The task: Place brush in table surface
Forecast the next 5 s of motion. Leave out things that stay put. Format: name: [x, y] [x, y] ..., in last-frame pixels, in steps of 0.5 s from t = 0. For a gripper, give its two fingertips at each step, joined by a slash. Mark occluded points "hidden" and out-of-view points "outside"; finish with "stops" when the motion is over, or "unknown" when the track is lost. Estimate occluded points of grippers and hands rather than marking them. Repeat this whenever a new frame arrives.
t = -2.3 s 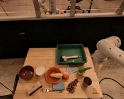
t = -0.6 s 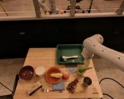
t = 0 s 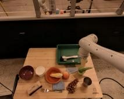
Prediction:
robot's right gripper: [83, 67]/[79, 55] [80, 66]/[76, 55] [79, 66]/[75, 55] [78, 66]/[74, 55] [77, 65]/[73, 55] [76, 65]/[72, 55] [75, 65]/[72, 55] [75, 65]/[72, 55] [75, 63]/[72, 53] [75, 61]/[72, 51] [74, 60]/[70, 51]

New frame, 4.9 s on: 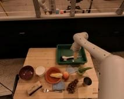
robot's right gripper: [75, 60]/[71, 51] [73, 61]/[70, 52] [74, 63]/[70, 54] [74, 63]/[70, 55] [73, 63]/[71, 56] [72, 60]/[72, 59] [72, 59]/[72, 58] [72, 60]/[71, 57] [72, 62]/[69, 54] [68, 59]/[67, 58] [68, 61]/[66, 58]

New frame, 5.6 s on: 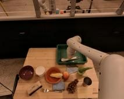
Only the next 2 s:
robot's right gripper: [71, 64]/[66, 55] [72, 64]/[67, 54] [73, 63]/[68, 54] [72, 63]/[68, 54] [70, 63]/[68, 58]

